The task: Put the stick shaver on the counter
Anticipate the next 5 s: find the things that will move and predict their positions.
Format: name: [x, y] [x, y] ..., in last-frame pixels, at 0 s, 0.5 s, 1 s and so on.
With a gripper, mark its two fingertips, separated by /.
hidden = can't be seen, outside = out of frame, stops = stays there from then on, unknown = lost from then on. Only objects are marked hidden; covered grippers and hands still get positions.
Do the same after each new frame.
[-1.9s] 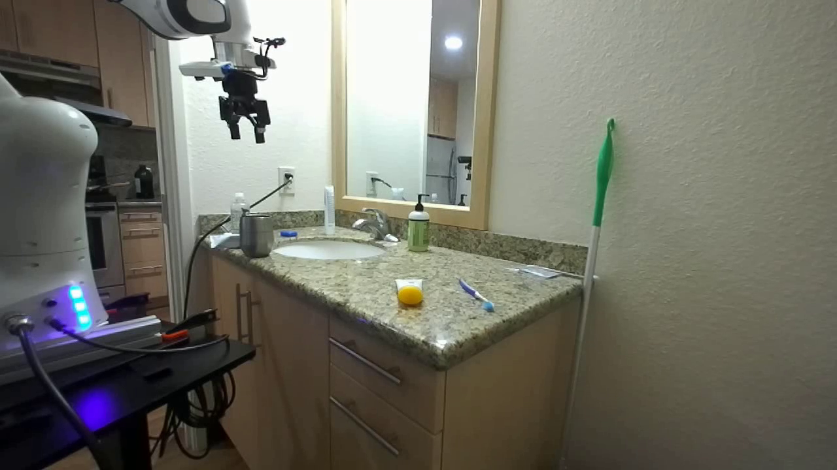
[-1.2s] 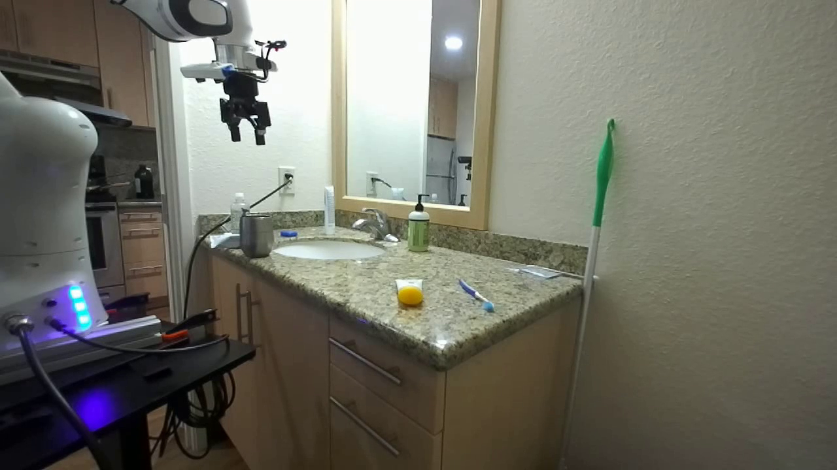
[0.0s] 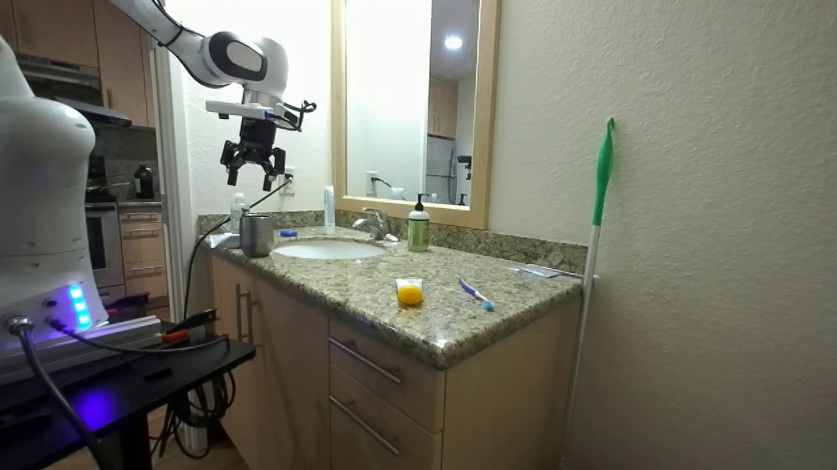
gripper: [267, 191]/[235, 186] [259, 194]/[222, 191] [251, 199]/[211, 196] [240, 205]/[202, 204] [248, 203]/[212, 202] [250, 201]/[215, 199] [253, 198]/[218, 195] [259, 199]/[225, 196] [258, 210]/[224, 206] [257, 210]/[223, 205] [254, 216]/[221, 211]

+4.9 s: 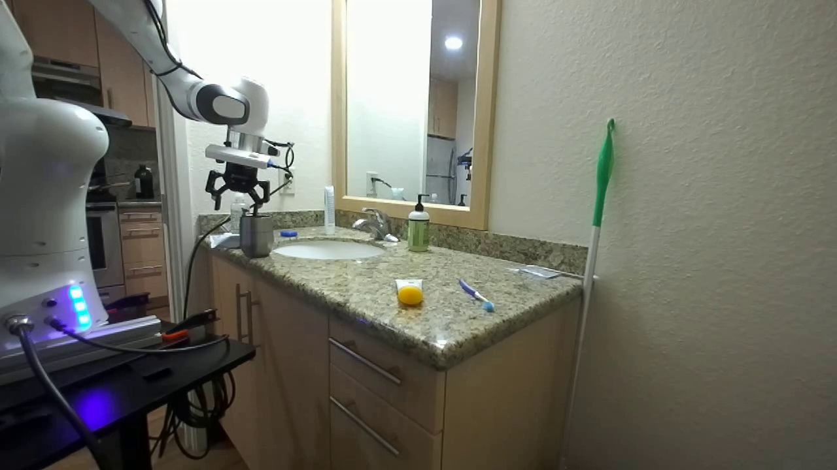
dark blue stick shaver: [254, 227] [251, 228] [249, 228] [259, 223] [236, 200] [227, 153] [227, 129] [254, 131] [279, 143] [286, 162] [292, 181]
gripper: [255, 216]/[221, 211] [249, 216]/[227, 213] [244, 214]/[239, 214] [257, 210]/[252, 210] [230, 187]/[225, 187] [207, 139]/[202, 140] [214, 115]/[210, 116] [240, 115]/[236, 117] [268, 139]/[265, 140] [274, 149]/[270, 149] [283, 171]/[280, 172]

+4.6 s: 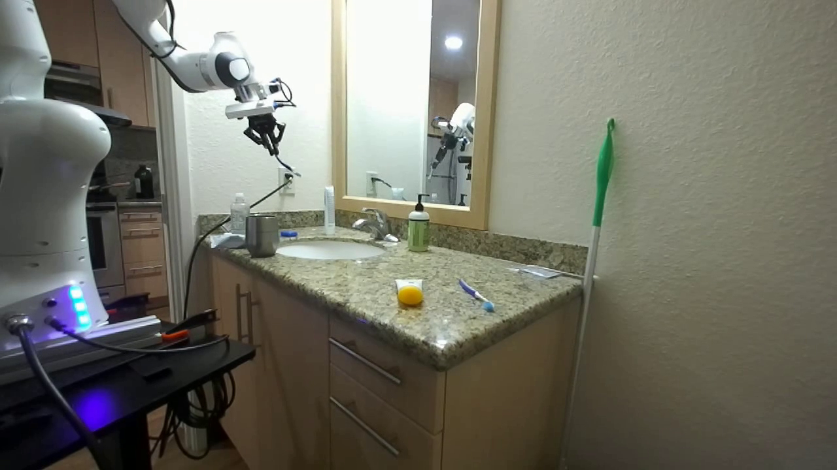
dark blue stick shaver: [288, 166] [293, 184] [292, 183] [303, 186] [314, 189] [320, 195] [320, 204] [314, 210] [311, 219] [308, 226] [307, 228]
gripper: [277, 155]/[274, 155] [283, 173]/[280, 173] [283, 171]/[279, 171] [300, 176]/[297, 176] [306, 180]/[303, 181] [314, 188]/[311, 189] [318, 192]/[315, 193] [311, 200]/[308, 200] [310, 205]/[307, 204] [303, 220]/[300, 219] [300, 218]/[297, 218]

